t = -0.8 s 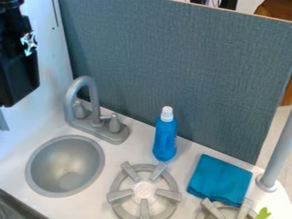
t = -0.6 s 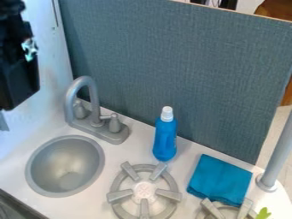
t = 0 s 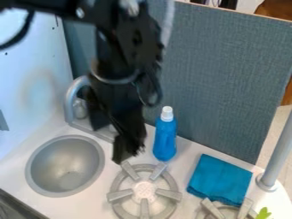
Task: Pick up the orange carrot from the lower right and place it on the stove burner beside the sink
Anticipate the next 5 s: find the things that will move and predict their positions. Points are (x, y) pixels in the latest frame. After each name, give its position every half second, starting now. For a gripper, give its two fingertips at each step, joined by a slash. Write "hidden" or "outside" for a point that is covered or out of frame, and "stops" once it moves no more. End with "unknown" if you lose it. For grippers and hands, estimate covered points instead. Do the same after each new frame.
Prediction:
orange toy carrot: (261, 217) (261, 217) (261, 217) (261, 217) (261, 217) (229, 217) (190, 209) (139, 190) (84, 164) (75, 158) (132, 166)
black robot gripper: (95, 129)/(117, 162) (163, 174)/(182, 202) (202, 217)/(224, 217) (218, 217)/(244, 217) (224, 217)/(246, 217) (205, 217)/(228, 217) (176, 208)/(198, 214) (127, 186)/(149, 198) (72, 163)/(94, 168) (64, 160)/(86, 162) (122, 166)/(142, 170)

